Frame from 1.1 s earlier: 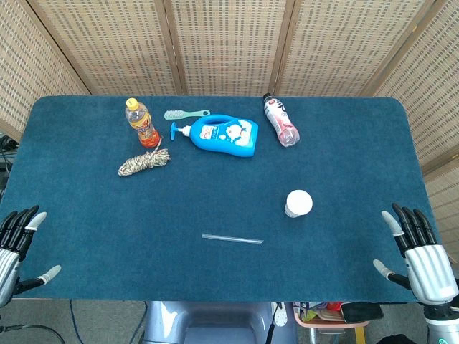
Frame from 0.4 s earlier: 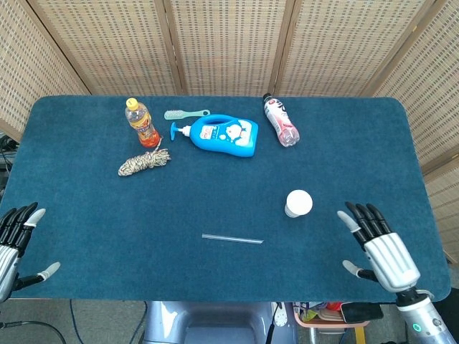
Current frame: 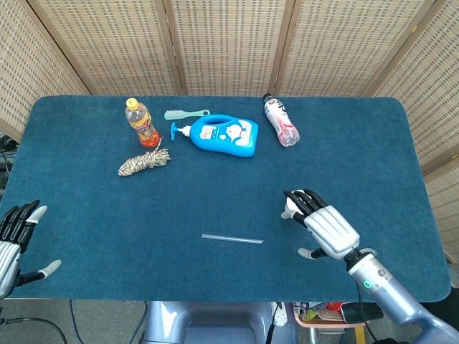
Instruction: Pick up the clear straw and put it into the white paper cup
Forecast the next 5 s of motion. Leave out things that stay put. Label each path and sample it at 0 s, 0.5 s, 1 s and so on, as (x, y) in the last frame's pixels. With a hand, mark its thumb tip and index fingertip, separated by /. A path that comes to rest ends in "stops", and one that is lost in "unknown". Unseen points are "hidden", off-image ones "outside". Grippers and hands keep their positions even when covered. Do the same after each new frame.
clear straw: (232, 239) (232, 239) (232, 239) (232, 239) (232, 242) (232, 247) (232, 243) (229, 228) (255, 198) (287, 184) (287, 188)
left robot hand: (60, 262)/(47, 207) (58, 256)/(43, 200) (61, 251)/(46, 196) (61, 250)/(46, 196) (60, 249)/(45, 195) (61, 250)/(46, 196) (62, 250)/(47, 196) (63, 250)/(49, 196) (65, 252)/(52, 198) stops
right robot hand: (299, 250)/(283, 216) (259, 240)/(250, 218) (232, 241)/(227, 226) (227, 244)/(223, 232) (223, 249)/(218, 238) (223, 252)/(221, 246) (224, 250)/(222, 246) (218, 233)/(217, 227) (245, 199)/(245, 193) (283, 182)/(285, 177) (284, 186)/(285, 181)

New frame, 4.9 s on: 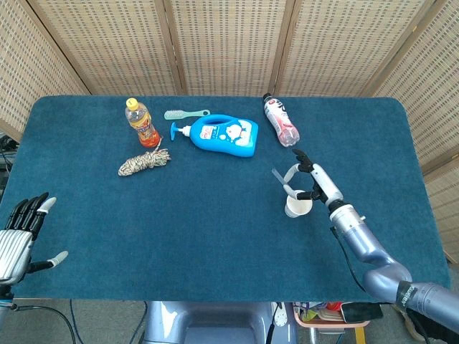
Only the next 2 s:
clear straw: (288, 188) (286, 189) (285, 191) (285, 199) (287, 201)
right robot hand: (284, 186)/(285, 181) (283, 186)/(284, 182) (282, 188)/(283, 184) (279, 198)/(281, 172) (287, 208)/(288, 163)

